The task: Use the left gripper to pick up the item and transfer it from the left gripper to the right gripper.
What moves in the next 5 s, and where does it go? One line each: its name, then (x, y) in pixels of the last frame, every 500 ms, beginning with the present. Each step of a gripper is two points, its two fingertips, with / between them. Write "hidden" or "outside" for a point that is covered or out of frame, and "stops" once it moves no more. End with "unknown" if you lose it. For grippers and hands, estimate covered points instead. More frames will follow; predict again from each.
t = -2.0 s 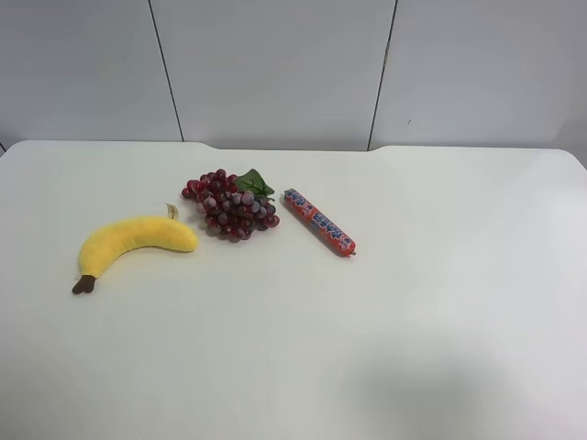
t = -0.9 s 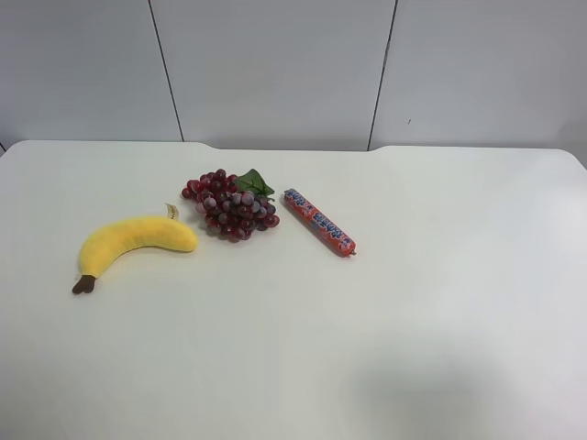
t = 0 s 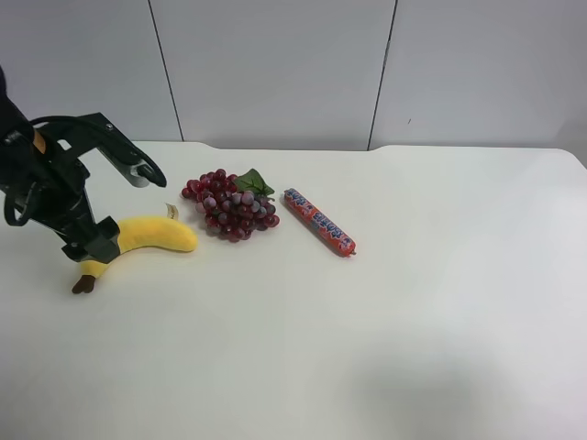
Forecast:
yellow plush banana: (131, 236) (131, 237) (135, 237) (137, 210) (126, 149) (180, 155) (246, 195) (267, 206) (287, 217) (296, 222) (296, 222)
left gripper: (110, 260)/(115, 227) (116, 274)/(121, 241) (117, 285)/(122, 254) (103, 253)/(103, 227) (82, 194)/(78, 166) (130, 200)/(124, 170) (194, 240)/(189, 207) (213, 255)/(207, 222) (231, 270)/(224, 236) (240, 278)/(233, 243) (240, 278)/(233, 243)
right gripper: outside outside outside outside outside outside outside outside (501, 223)/(550, 202) (431, 244)/(480, 213) (345, 271)/(391, 225)

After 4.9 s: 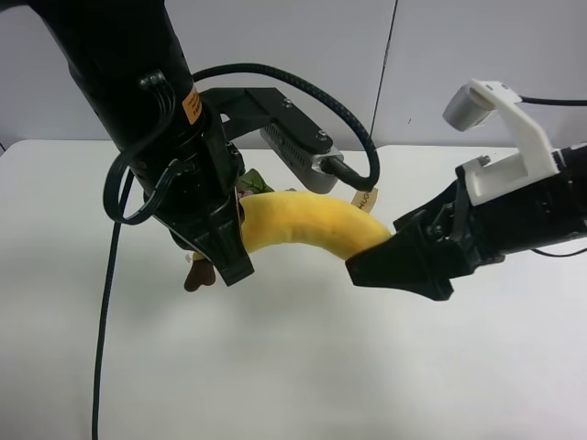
yellow plush banana: (296, 222) (296, 222) (292, 220) (292, 220) (292, 220) (292, 220) (292, 220) (298, 221) (316, 224) (384, 230) (413, 275)
left gripper: (240, 278)/(233, 243) (240, 278)/(233, 243) (242, 284)/(257, 238) (232, 225)/(245, 162) (137, 234)/(102, 145) outside outside outside outside outside outside
right gripper: (350, 273)/(396, 225) (316, 261)/(361, 222) (326, 247)/(344, 228) (326, 247)/(344, 228) (326, 247)/(344, 228) (326, 247)/(344, 228) (326, 247)/(344, 228) (331, 247)/(349, 229) (346, 250)/(363, 233) (410, 248)/(424, 231) (436, 288)/(432, 268)

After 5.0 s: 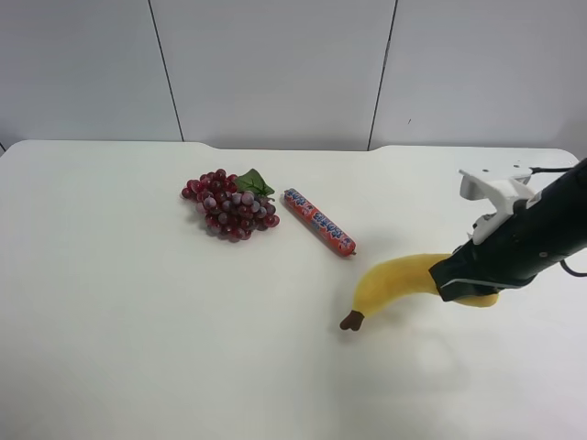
yellow plush banana: (415, 279) (394, 299) (398, 315) stops
right gripper: (438, 291)/(433, 271) (417, 311)/(411, 287) (409, 311)/(422, 265) (476, 257)/(497, 200) (578, 244)/(585, 197) outside outside outside outside outside outside

